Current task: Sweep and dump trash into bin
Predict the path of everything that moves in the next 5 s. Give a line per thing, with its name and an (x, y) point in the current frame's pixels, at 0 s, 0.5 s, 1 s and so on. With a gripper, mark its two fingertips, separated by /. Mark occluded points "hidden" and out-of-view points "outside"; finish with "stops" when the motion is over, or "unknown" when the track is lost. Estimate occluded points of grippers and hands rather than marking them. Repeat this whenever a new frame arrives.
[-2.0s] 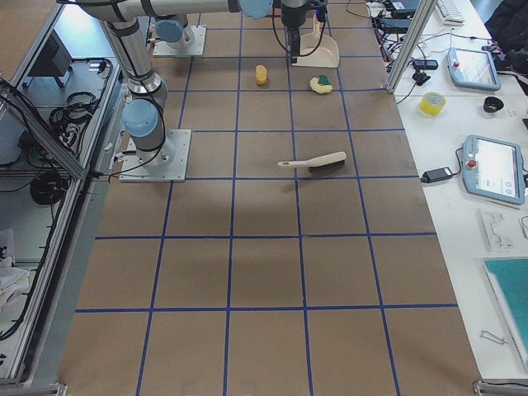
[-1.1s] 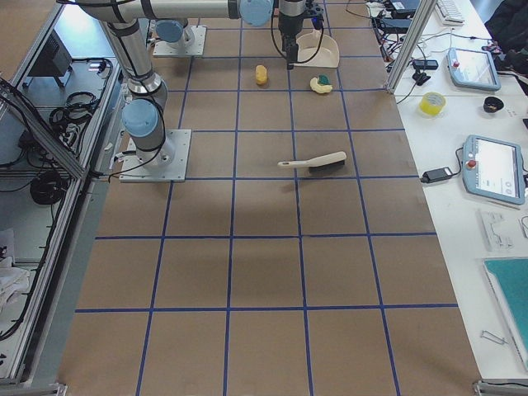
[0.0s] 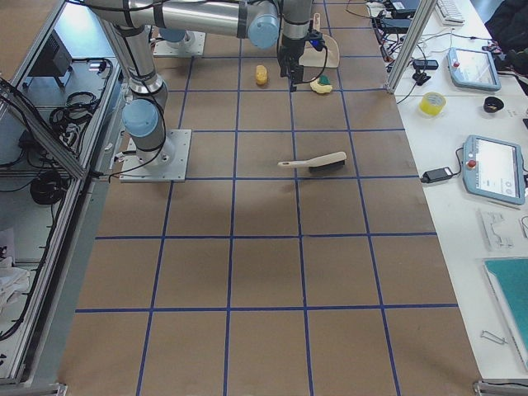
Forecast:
beige hand brush with black bristles: (317, 163) (317, 163) (317, 163) (317, 163) (317, 163) (317, 163) (317, 163) (317, 163) (315, 160) (317, 158) (319, 147)
robot's left gripper: outside outside/(312, 2) (305, 14)/(322, 14) (309, 24)/(326, 22) (311, 27)/(328, 26) (311, 29)/(326, 27) (315, 30)/(321, 29) (317, 27)/(323, 26) (315, 30)/(321, 30) (312, 33)/(319, 34) (312, 35)/(319, 35)
robot's right gripper: (285, 79)/(294, 93) (315, 92)/(323, 106) (302, 127)/(312, 144) (291, 151)/(302, 168) (288, 158)/(299, 174) (289, 161)/(297, 174) (288, 162)/(295, 173) (289, 164)/(294, 172) (290, 164)/(294, 171) (291, 165)/(294, 170) (297, 152)/(299, 157)

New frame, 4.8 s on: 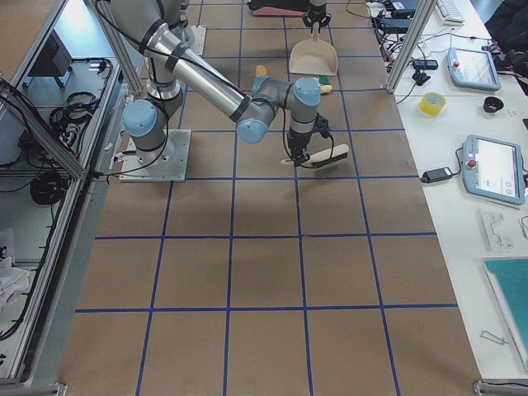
beige hand brush with black bristles: (319, 158) (319, 135) (318, 113) (317, 92) (315, 74) (310, 62) (294, 68) (279, 75) (265, 83) (258, 86) (262, 75)
beige dustpan: (313, 56) (313, 56) (313, 56) (314, 56) (314, 56) (311, 56) (303, 53) (294, 51) (282, 50) (271, 52) (271, 53)
pale curved bread piece: (320, 87) (320, 86) (320, 86) (318, 83) (310, 68) (302, 56) (294, 55) (286, 53) (274, 53) (266, 54) (273, 57)
green and yellow sponge: (324, 80) (324, 80) (324, 80) (322, 77) (312, 63) (302, 52) (294, 50) (285, 48) (273, 47) (263, 48) hidden
robot's left gripper: (312, 34)/(318, 35) (312, 35)/(318, 35) (312, 35)/(318, 35) (312, 35)/(318, 35) (313, 34)/(319, 34) (313, 34)/(319, 34) (312, 32)/(318, 32) (300, 29)/(306, 29) (280, 28)/(286, 29) (267, 30)/(273, 30) (264, 33)/(270, 33)
robot's right gripper: (294, 161)/(296, 166) (299, 135)/(301, 139) (296, 107)/(297, 110) (294, 90)/(295, 93) (291, 69)/(292, 73) (293, 63)/(294, 67) (297, 64)/(298, 67) (265, 59)/(264, 63) (237, 76)/(235, 79) (235, 77)/(233, 80) (237, 70)/(235, 74)

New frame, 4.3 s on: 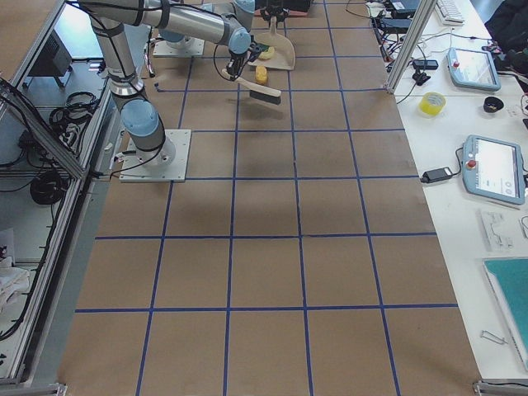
beige hand brush with black bristles: (257, 89) (260, 78) (264, 68) (267, 63) (270, 61) (287, 75) (304, 93) (323, 134) (327, 155) (326, 165) (325, 168)
beige dustpan: (271, 51) (271, 53) (271, 54) (271, 54) (272, 54) (277, 51) (284, 45) (304, 12) hidden hidden hidden
orange-yellow potato-shaped piece: (261, 75) (263, 68) (264, 60) (264, 57) (263, 55) (266, 53) (275, 48) (318, 17) hidden hidden hidden
pale curved bread piece: (264, 54) (271, 56) (278, 58) hidden hidden hidden (295, 52) (295, 21) hidden hidden hidden
green and yellow sponge: (263, 48) hidden hidden hidden hidden hidden hidden (291, 18) hidden hidden hidden
robot's left gripper: (270, 29)/(276, 29) (264, 32)/(270, 32) (264, 34)/(270, 34) (265, 35)/(271, 34) (266, 35)/(272, 34) (268, 32)/(274, 32) (275, 28)/(281, 27) (290, 8)/(296, 6) outside outside outside
robot's right gripper: (235, 78)/(233, 81) (236, 73)/(233, 76) (242, 62)/(240, 66) (246, 55)/(245, 59) (246, 55)/(245, 59) (252, 65)/(252, 68) (278, 85)/(278, 89) (294, 126)/(294, 130) (300, 151)/(300, 156) (298, 161)/(298, 166) (298, 163)/(298, 168)

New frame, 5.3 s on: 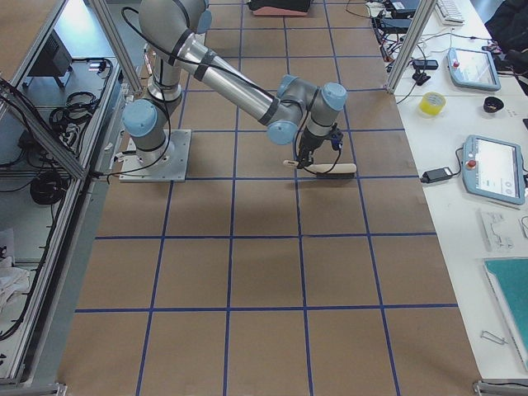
beige dustpan: hidden hidden hidden hidden hidden hidden hidden hidden (316, 23) (315, 36) (314, 41)
robot's left gripper: outside outside outside outside outside outside outside outside (311, 4)/(318, 5) (312, 19)/(318, 19) (312, 22)/(318, 23)
robot's right gripper: (298, 162)/(299, 169) (299, 157)/(300, 171) (305, 130)/(308, 148) (295, 80)/(297, 99) (284, 53)/(283, 70) (293, 52)/(291, 68) (296, 54)/(295, 71) stops

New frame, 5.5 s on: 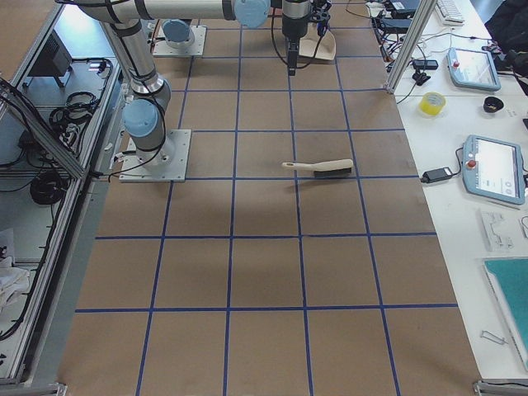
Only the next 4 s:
robot's left gripper: (312, 23)/(318, 23) (315, 25)/(320, 25) (316, 25)/(322, 26) (316, 26)/(323, 26) (315, 18)/(322, 19) outside outside outside outside

